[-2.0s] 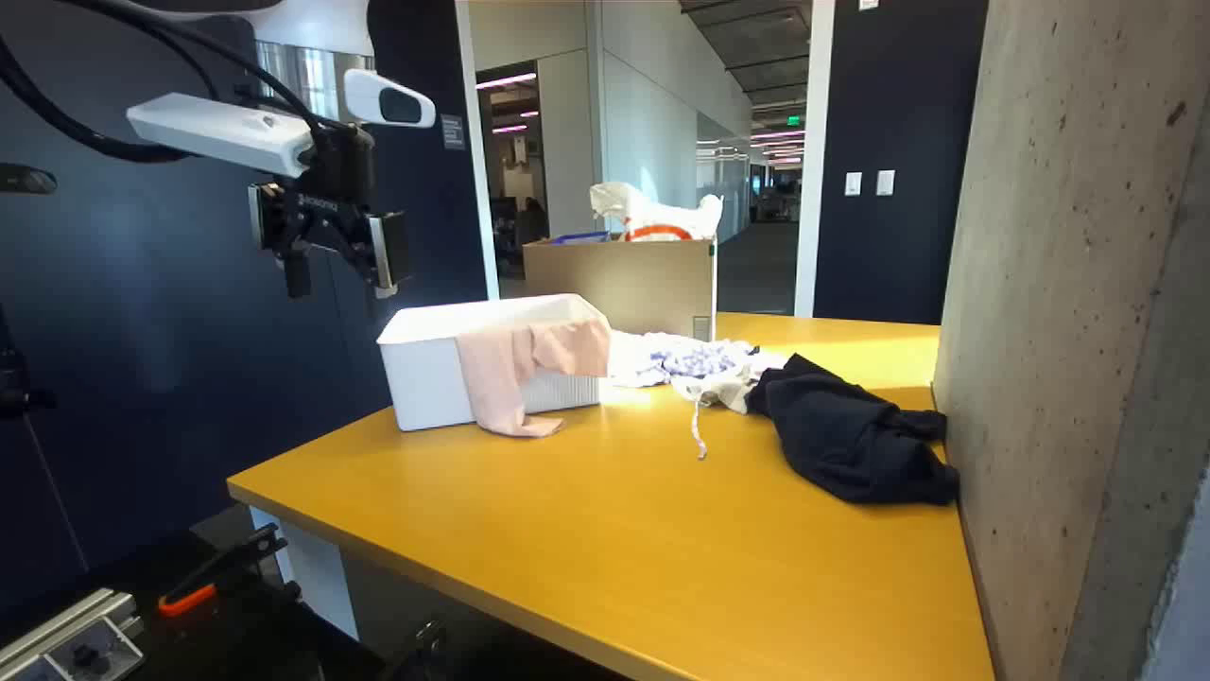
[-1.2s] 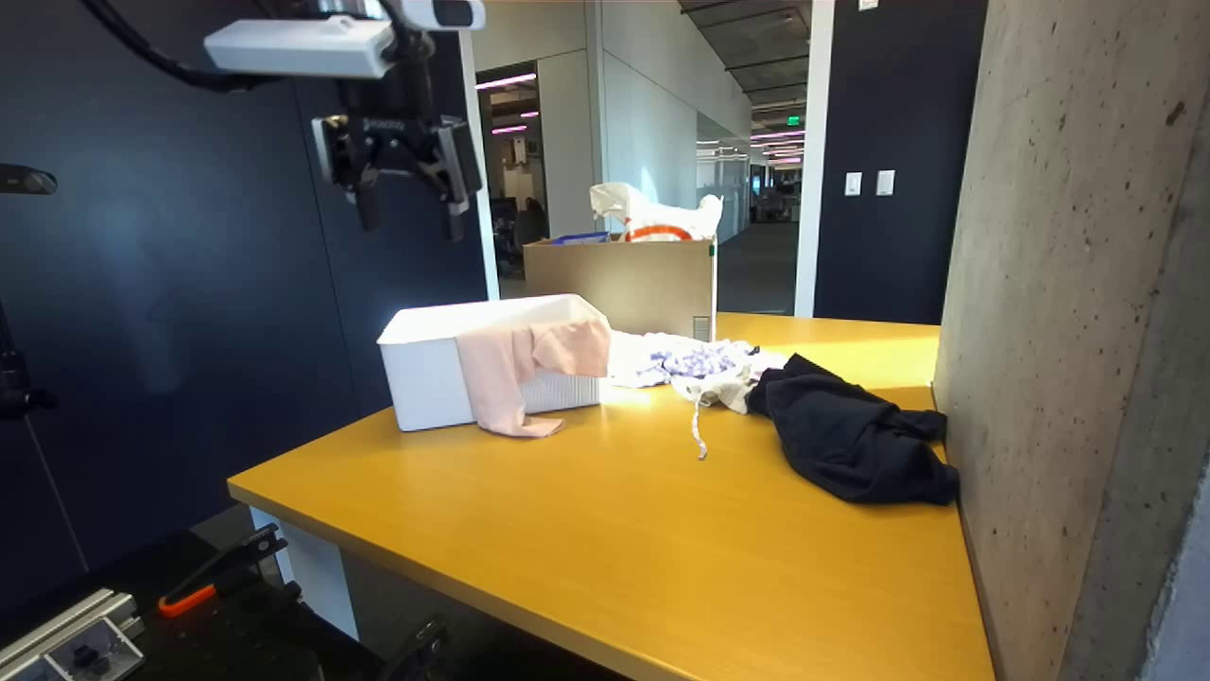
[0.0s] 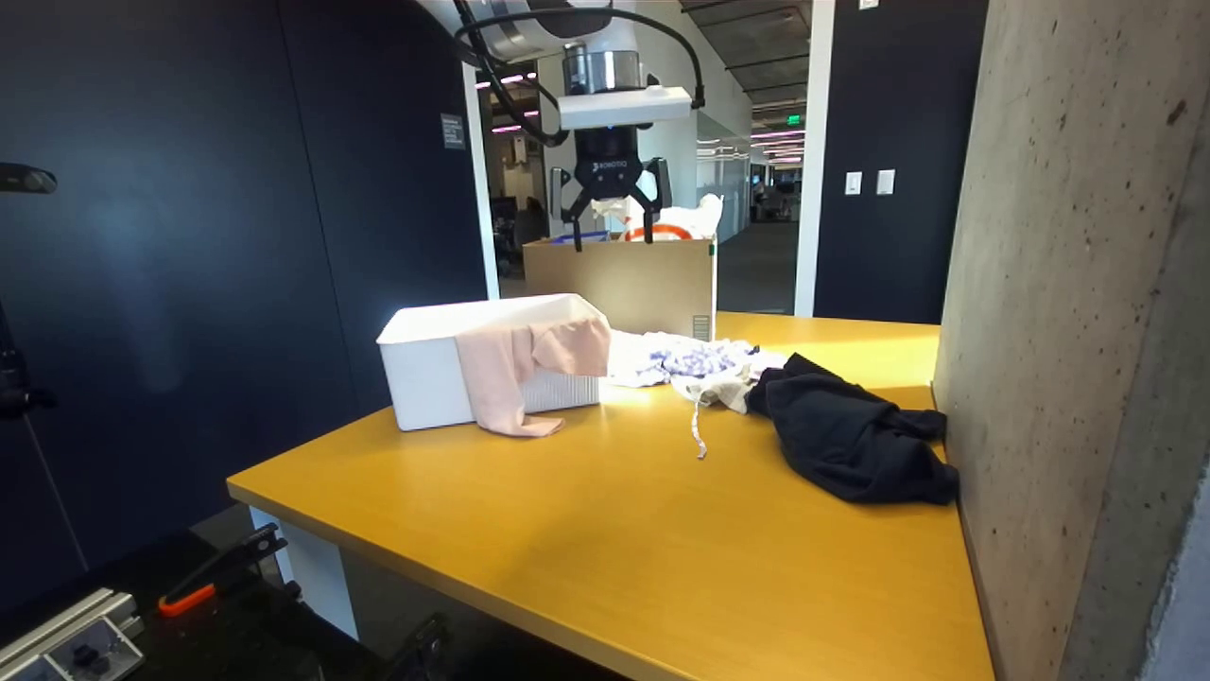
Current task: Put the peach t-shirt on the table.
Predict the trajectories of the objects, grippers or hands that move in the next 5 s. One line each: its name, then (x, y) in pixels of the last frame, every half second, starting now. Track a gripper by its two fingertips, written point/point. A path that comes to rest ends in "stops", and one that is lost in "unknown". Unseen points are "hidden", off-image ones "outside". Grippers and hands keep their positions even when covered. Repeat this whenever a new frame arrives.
peach t-shirt: (526, 365) (526, 365) (526, 365) (526, 365) (526, 365) (526, 365) (526, 365) (525, 360) (552, 366) (605, 385) (607, 399)
gripper: (648, 243)/(584, 251) (644, 236)/(581, 241) (619, 289)/(565, 296) (570, 338)/(521, 347) (566, 364)/(525, 376) (563, 370)/(551, 376) (572, 366)/(570, 367) (575, 329)/(573, 330) (593, 286)/(591, 288) (651, 301)/(648, 302) (671, 355)/(668, 356)

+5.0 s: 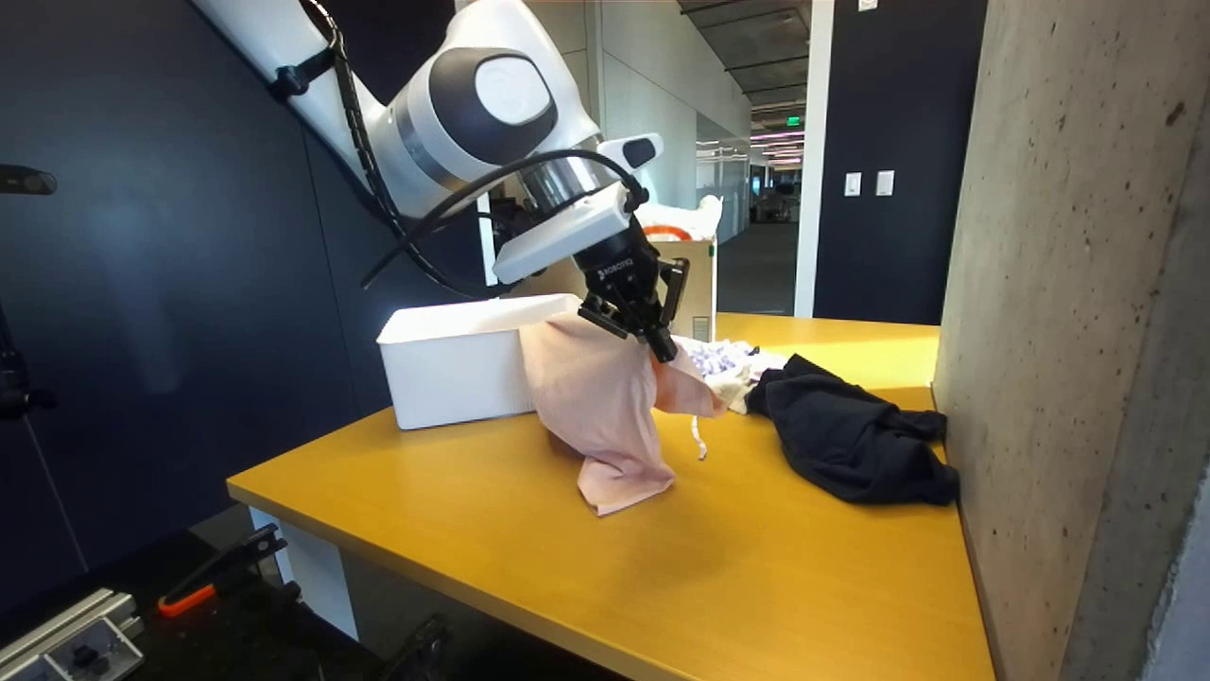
peach t-shirt: (607, 399) (644, 442) (665, 498) (665, 498) (665, 498) (665, 498) (665, 498) (664, 497) (643, 482) (611, 466) (603, 463)
gripper: (671, 355)/(668, 356) (711, 411)/(708, 411) (684, 375)/(650, 379) (605, 358)/(545, 357) (601, 402)/(541, 390) (605, 411)/(549, 402) (601, 423)/(547, 418) (596, 432)/(568, 430) (562, 421)/(559, 421) (526, 394)/(522, 394) (541, 386)/(537, 386)

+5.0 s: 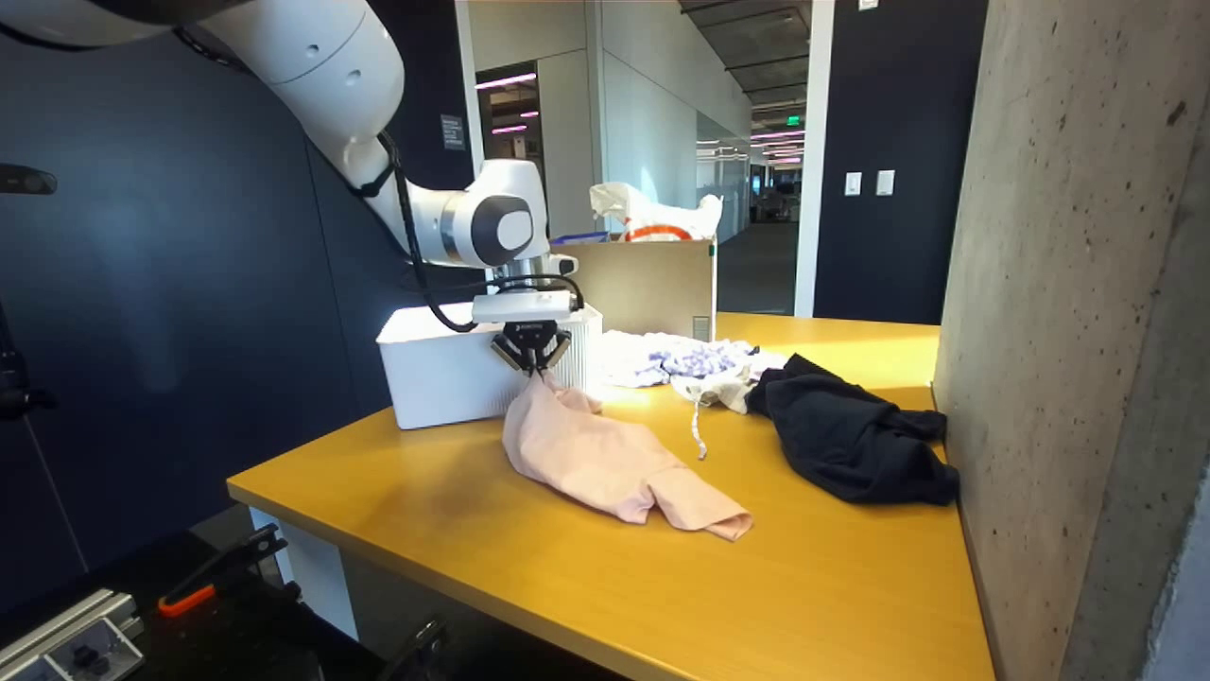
peach t-shirt: (603, 463) (609, 466) (614, 475) (679, 521) (718, 549) (718, 551) (718, 555) (717, 563) (715, 568) (699, 536) (649, 477)
gripper: (541, 386)/(537, 386) (558, 368)/(555, 368) (577, 365)/(573, 365) (688, 421)/(682, 420) (713, 460)/(708, 458) (718, 489)/(695, 480) (726, 489)/(660, 467) (724, 539)/(649, 506) (728, 592)/(659, 554) (692, 547)/(665, 534) (643, 468)/(626, 464)

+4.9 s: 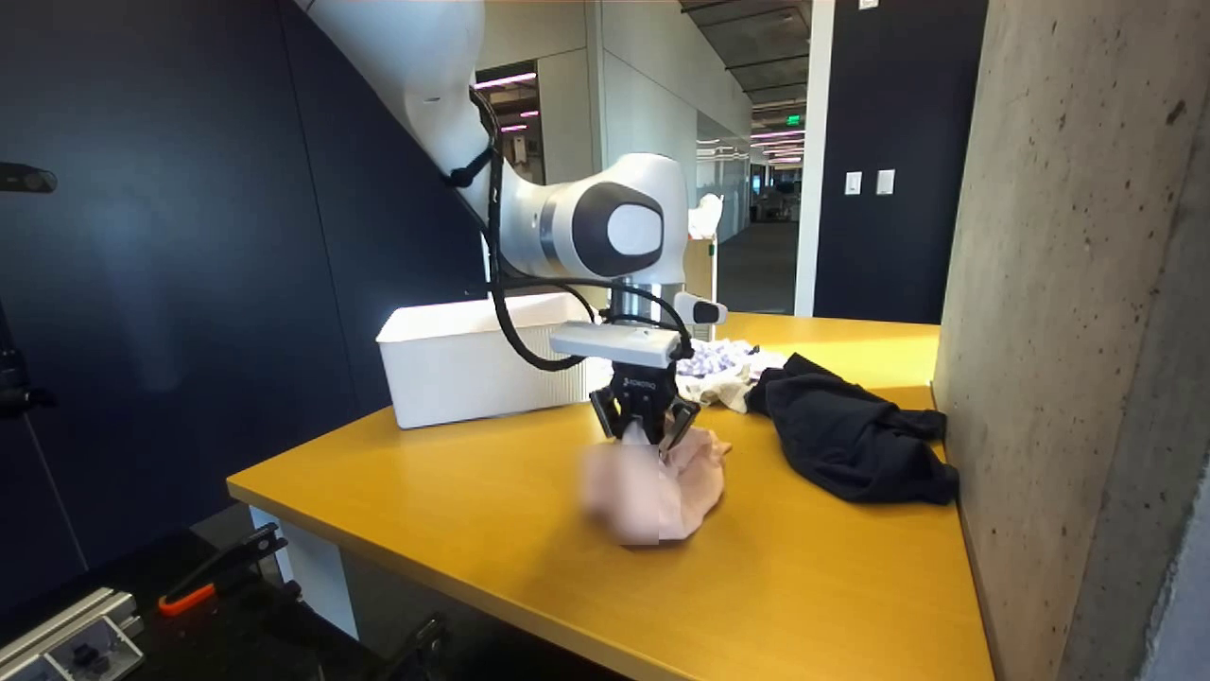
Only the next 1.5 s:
peach t-shirt: (656, 482) (604, 449) (594, 458) (596, 456)
gripper: (650, 478)/(633, 473) (602, 442)/(586, 440) (604, 462)/(572, 458) (610, 411)/(555, 407)

